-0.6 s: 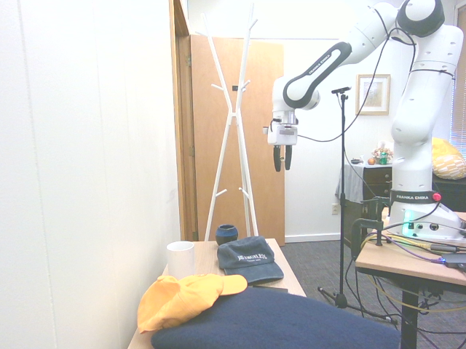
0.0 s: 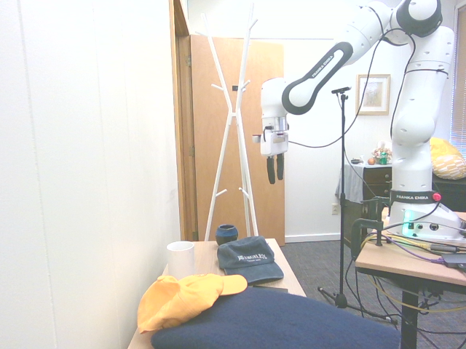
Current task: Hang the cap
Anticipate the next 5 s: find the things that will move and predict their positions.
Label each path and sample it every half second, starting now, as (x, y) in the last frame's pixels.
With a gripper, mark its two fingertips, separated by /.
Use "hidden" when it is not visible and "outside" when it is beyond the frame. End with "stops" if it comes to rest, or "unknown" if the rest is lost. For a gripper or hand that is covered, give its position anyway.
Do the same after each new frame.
blue baseball cap with white lettering: (249, 260) (249, 260) (249, 260) (249, 260) (249, 260) (250, 260) (249, 259) (242, 213) (236, 154) (240, 94) (249, 77)
robot gripper: (272, 184)/(280, 180) (270, 211)/(271, 203) (267, 237)/(262, 226) (261, 249)/(256, 238) (261, 249)/(256, 239) (262, 249)/(258, 242) (260, 245)/(259, 243) (254, 199)/(252, 197) (248, 142)/(247, 140) (250, 86)/(248, 84) (255, 69)/(254, 67)

